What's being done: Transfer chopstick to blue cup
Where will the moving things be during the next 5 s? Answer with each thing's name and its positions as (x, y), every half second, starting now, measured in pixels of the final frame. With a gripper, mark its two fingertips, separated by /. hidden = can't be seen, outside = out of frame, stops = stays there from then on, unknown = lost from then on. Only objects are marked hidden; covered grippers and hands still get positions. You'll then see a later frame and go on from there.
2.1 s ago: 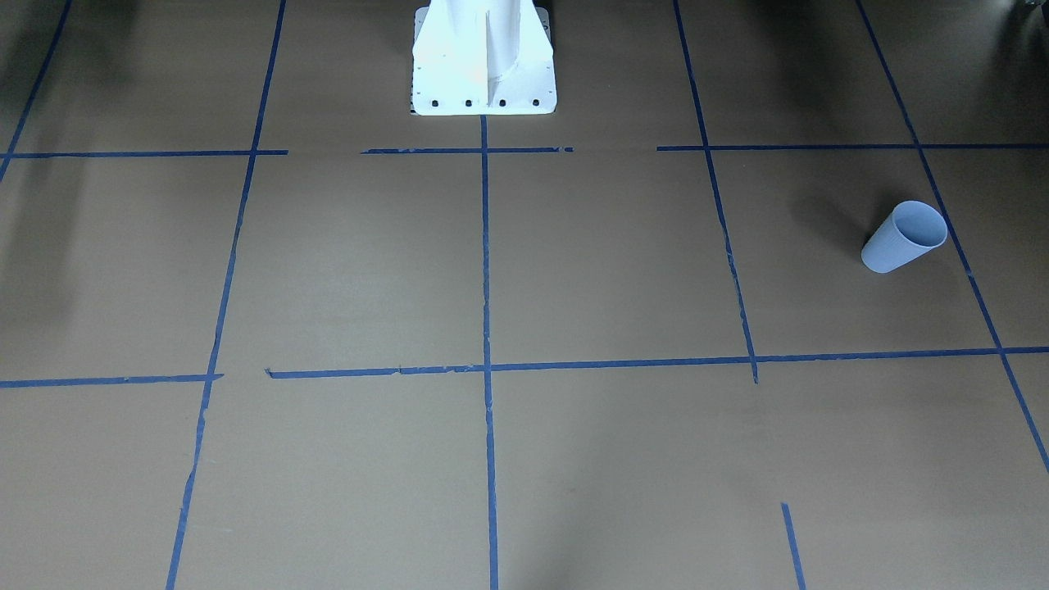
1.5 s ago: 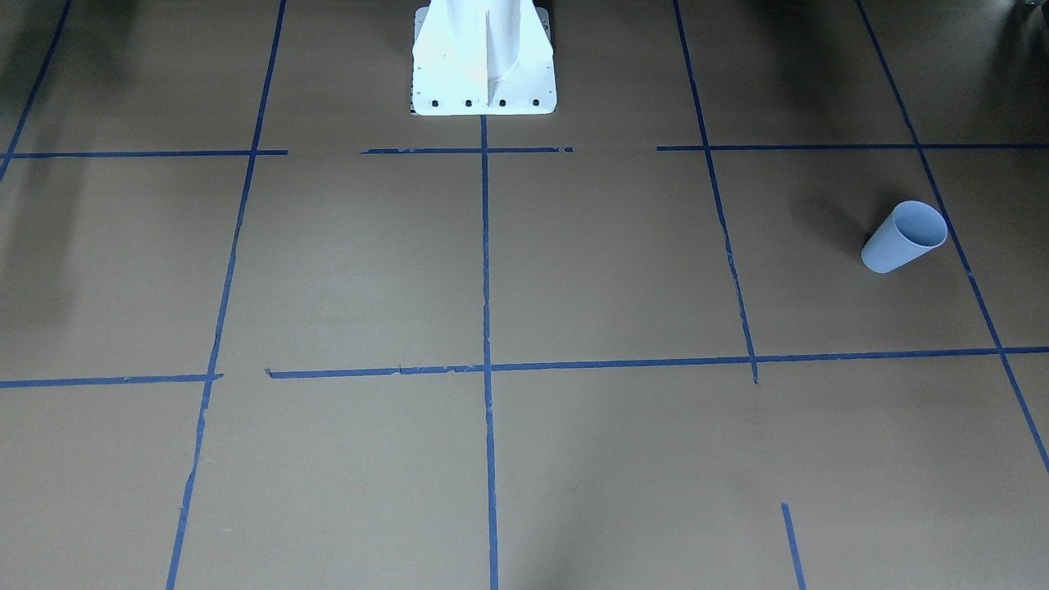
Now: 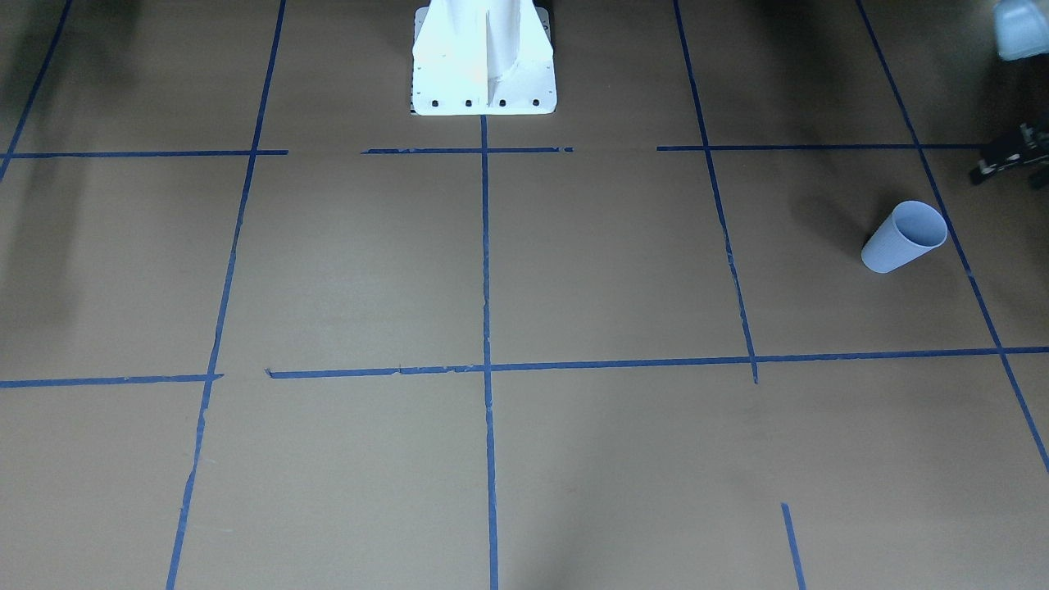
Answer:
blue cup: (905, 236) (905, 236) (905, 236) (796, 236) (650, 235) (525, 234) (492, 235) stops
robot's left gripper: (1030, 184)/(976, 180) (990, 218)/(938, 216) (967, 235)/(920, 232) (909, 241)/(900, 240) (735, 247)/(733, 247) (543, 230)/(540, 230) (512, 228)/(510, 229) (509, 226)/(505, 227) (514, 213)/(478, 216) (586, 170)/(527, 171) (633, 163)/(575, 167)

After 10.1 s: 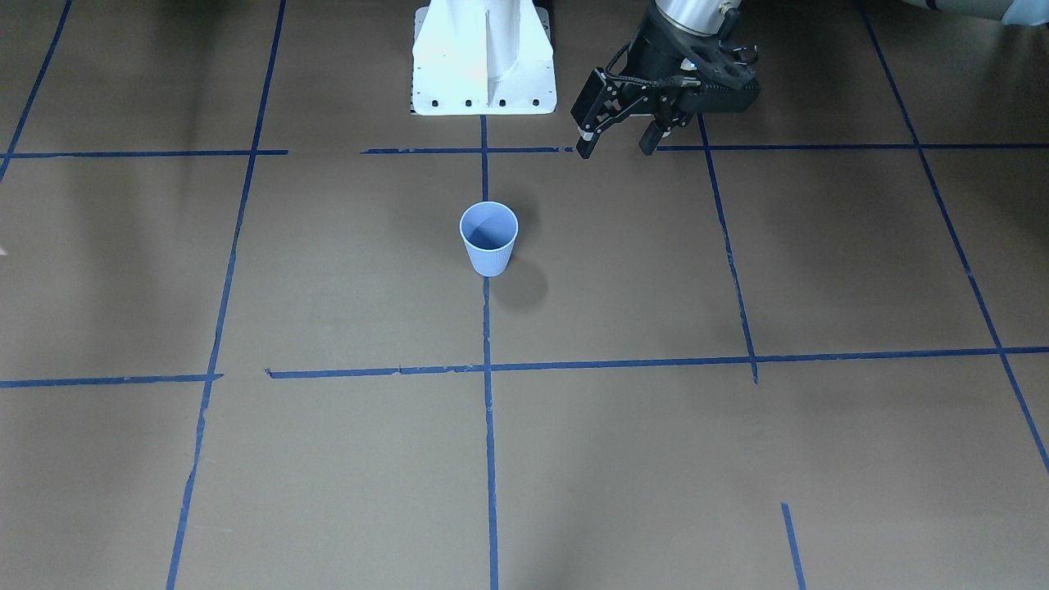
pink chopstick: hidden hidden hidden (457, 175) (470, 193) (477, 210) (464, 219) stops
robot's left gripper: (639, 153)/(582, 156) (642, 156)/(585, 160) (649, 161)/(592, 165) (650, 161)/(594, 166) (651, 162)/(595, 167) (653, 163)/(596, 168) (725, 162)/(667, 164) (823, 153)/(762, 155) (946, 154)/(880, 149) outside/(1000, 179) outside/(1036, 186)
robot's right gripper: outside (200, 95)/(195, 94) (380, 96)/(374, 95) (430, 126)/(425, 125) (455, 157)/(450, 156) (467, 169)/(456, 165) (375, 175)/(331, 153) (139, 217)/(109, 187) outside outside outside

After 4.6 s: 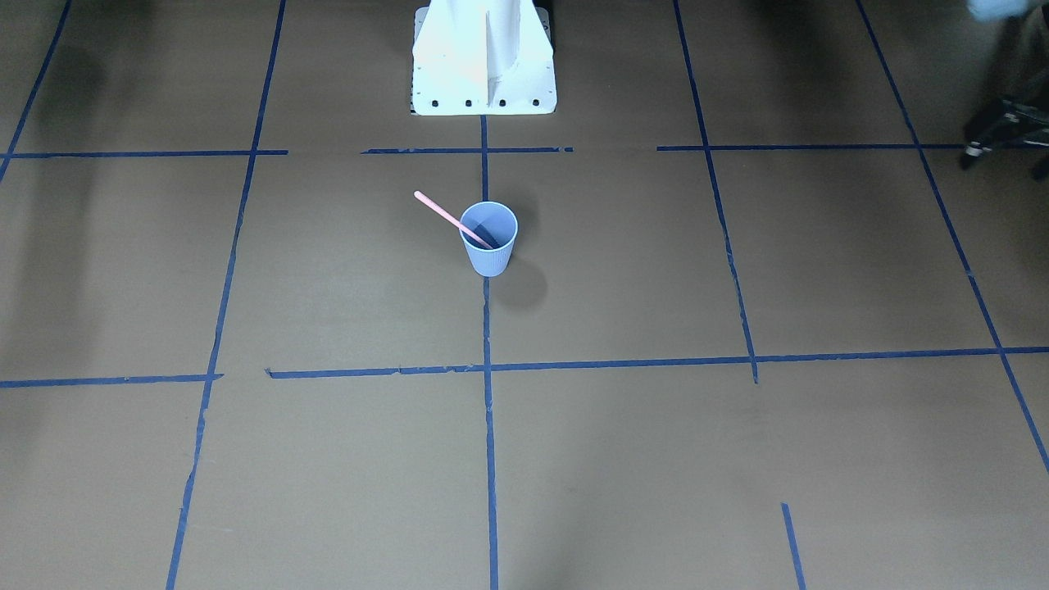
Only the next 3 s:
robot's left gripper: outside/(1021, 187) outside/(1031, 182) outside/(1037, 178) outside outside stops

